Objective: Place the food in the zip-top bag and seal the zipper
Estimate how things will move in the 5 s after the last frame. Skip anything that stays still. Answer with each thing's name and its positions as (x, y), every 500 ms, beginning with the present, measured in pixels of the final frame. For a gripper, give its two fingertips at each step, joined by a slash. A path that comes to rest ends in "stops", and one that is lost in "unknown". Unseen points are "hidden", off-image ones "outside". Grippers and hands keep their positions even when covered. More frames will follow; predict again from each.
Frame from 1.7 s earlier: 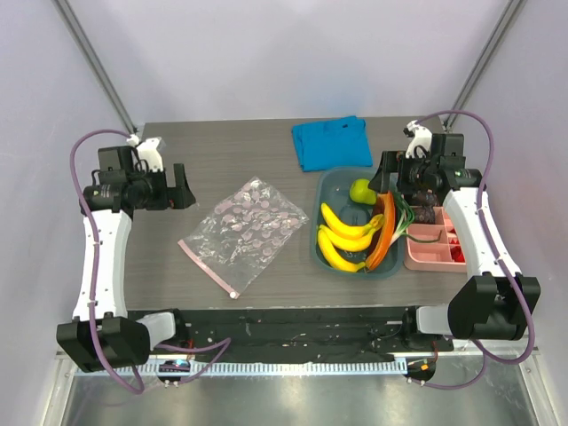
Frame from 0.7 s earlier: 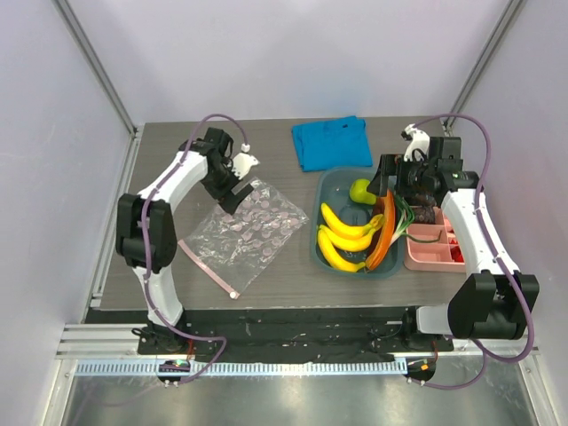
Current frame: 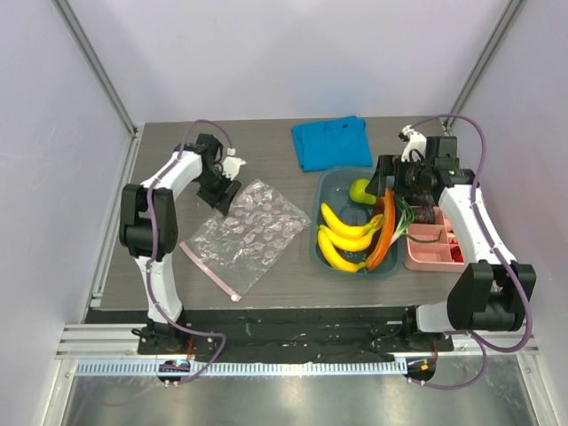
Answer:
clear zip-top bag with pink dots: (246, 237) (238, 222) (232, 210) (228, 198) (228, 198) (226, 194) (225, 191) (225, 191) (227, 186) (231, 179) (240, 178)
robot's left gripper: (216, 207)/(227, 215) (221, 208)/(221, 208) (188, 209)/(205, 194) (239, 210)/(257, 227) (245, 218)/(255, 236) (250, 220)/(251, 221) (242, 191)/(254, 202) (249, 206)/(259, 223) (250, 210)/(252, 214) (247, 191)/(247, 191) (256, 174)/(256, 174)
robot's right gripper: (367, 190)/(392, 189) (366, 189)/(391, 188) (363, 190)/(387, 190) (364, 187)/(388, 187) (367, 190)/(392, 189) (367, 191)/(392, 190) (347, 179)/(370, 179) (344, 179)/(367, 180) (345, 181)/(368, 181) (345, 175)/(369, 174) (285, 171)/(305, 170)

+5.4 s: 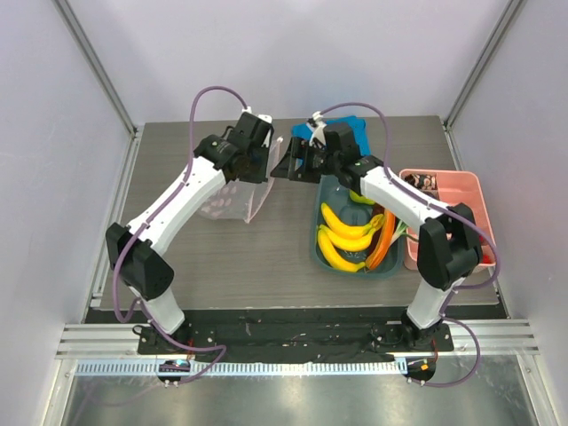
clear zip-top bag with pink dots: (240, 185) (233, 194) (235, 210) (237, 209) (238, 201) (238, 208) (232, 215) stops
robot's left gripper: (259, 178)/(259, 178) (228, 180)/(230, 180) (242, 188)/(251, 191) (239, 183)/(249, 187) (233, 182)/(233, 182) (242, 183)/(242, 183) (251, 189)/(251, 189) stops
robot's right gripper: (271, 175)/(289, 178) (272, 192)/(272, 192) (262, 198)/(262, 198) (270, 201)/(270, 201) (283, 188)/(283, 188) (291, 182)/(305, 179) (358, 167)/(375, 162) (381, 194)/(399, 190) (378, 199)/(395, 195) (375, 194)/(393, 191) (371, 198)/(392, 195)

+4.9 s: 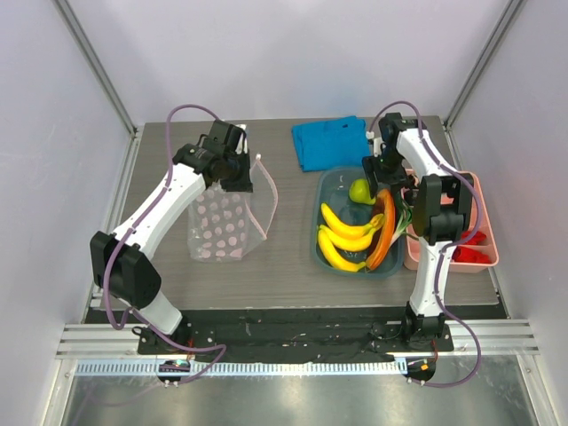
clear zip-top bag with pink dots: (232, 215) (232, 215) (231, 213) (231, 210) (230, 206) (242, 188) (245, 179) (243, 182) (246, 176) (251, 169) (251, 170)
orange and dark red food slice: (382, 230) (383, 229) (381, 224) (390, 206) (392, 172) (327, 135) (298, 102) (287, 128) (274, 154) (270, 160) (269, 162)
robot's left gripper: (251, 189)/(251, 189) (251, 190)/(251, 190) (251, 190)/(251, 189) (250, 184)/(250, 184) (248, 179)/(248, 179) (250, 161)/(250, 161) (248, 154)/(248, 154) (250, 153)/(250, 153) (255, 150)/(255, 150) (257, 141)/(257, 141) (255, 142)/(255, 142)
robot's right gripper: (373, 198)/(392, 195) (370, 198)/(396, 194) (382, 193)/(382, 193) (392, 165)/(392, 165) (405, 132)/(406, 132) (357, 88)/(358, 88) (324, 64)/(325, 64) (309, 89)/(309, 89) (286, 118)/(287, 118) (278, 127)/(278, 127) (269, 131)/(270, 131)

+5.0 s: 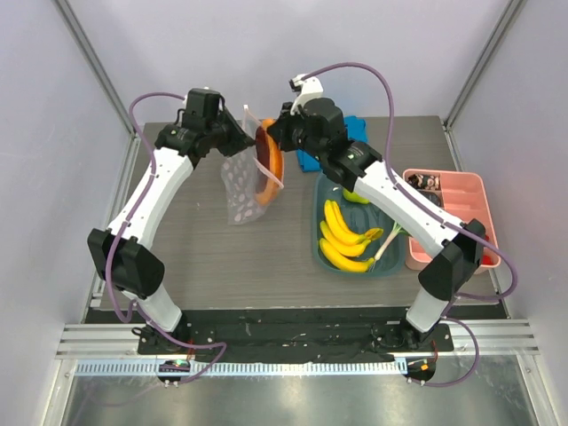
clear zip-top bag with pink dots: (251, 170) (250, 180) (263, 168) (268, 174) (263, 179) (264, 190) (265, 196) (262, 195) stops
orange and dark red food slice: (269, 162) (254, 195) (264, 181) (267, 191) (256, 195) (252, 204) (253, 211) stops
robot's left gripper: (255, 142)/(255, 142) (265, 132)/(265, 132) (262, 136)/(262, 136) (264, 137)/(264, 137) (253, 148)/(253, 148) (239, 161)/(239, 161) (248, 160)/(248, 160) (253, 160)/(253, 160) stops
robot's right gripper: (269, 131)/(270, 131) (260, 158)/(260, 158) (255, 151)/(271, 144) (271, 141)/(293, 131) (285, 157)/(285, 157) (294, 176)/(294, 175) (312, 171)/(331, 167) (378, 213)/(398, 198) (389, 207)/(409, 195) (390, 203)/(404, 195) (380, 199)/(393, 187)

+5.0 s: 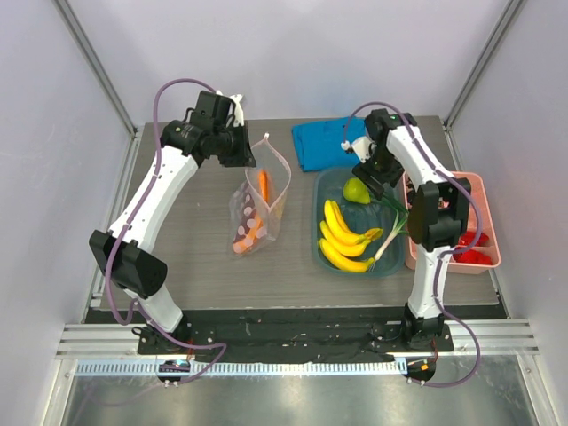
clear zip-top bag with pink dots: (260, 196) (260, 196) (260, 196) (259, 196) (254, 195) (249, 195) (250, 196) (251, 195) (246, 195) (248, 198) (248, 201)
green onion: (396, 226) (394, 227) (395, 221) (403, 200) (371, 145) (318, 154) (290, 154) (284, 155) (273, 164) (270, 170) (270, 177)
robot's left gripper: (255, 164)/(255, 164) (255, 164)/(255, 164) (255, 164)/(255, 164) (254, 164)/(255, 164) (247, 160)/(247, 160) (243, 157)/(243, 157) (246, 156)/(246, 156) (255, 154)/(255, 154) (256, 153)/(256, 153) (259, 155)/(259, 155) (263, 164)/(263, 164)
robot's right gripper: (380, 200)/(393, 187) (382, 210)/(393, 196) (387, 204)/(387, 204) (403, 163)/(403, 163) (389, 98)/(390, 98) (317, 93)/(318, 93) (298, 106)/(298, 105) (285, 117)/(285, 117) (273, 131)/(273, 131) (267, 121)/(268, 121) (271, 144)/(272, 144)

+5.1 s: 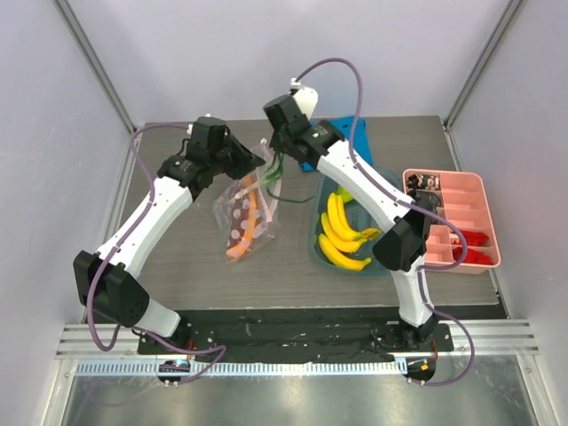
clear zip-top bag with pink dots: (248, 201) (242, 203) (243, 202) (247, 193) (251, 192) (252, 193) (252, 193) (249, 193) (235, 187) (250, 186) (269, 201)
orange and dark red food slice: (242, 218) (238, 218) (238, 215) (245, 210) (250, 206) (249, 208) (249, 207) (249, 210) (235, 197) (252, 200) (268, 216)
green onion: (270, 179) (262, 189) (266, 185) (271, 184) (275, 183) (276, 188) (275, 177) (264, 181) (258, 179) (280, 163) (288, 162)
robot's left gripper: (263, 161)/(263, 161) (261, 159)/(261, 159) (254, 155)/(254, 155) (252, 151)/(252, 151) (255, 150)/(255, 150) (255, 151)/(255, 151) (254, 151)/(254, 151) (252, 150)/(252, 150) (254, 151)/(254, 151) (259, 150)/(259, 150) (278, 166)/(278, 166)
robot's right gripper: (279, 141)/(280, 141) (265, 162)/(266, 162) (255, 151)/(277, 152) (323, 149)/(343, 153) (297, 168)/(310, 191) (288, 170)/(288, 171) (283, 151)/(283, 152) (259, 166)/(259, 166) (257, 176)/(258, 176) (281, 149)/(282, 149) (286, 150)/(286, 150)

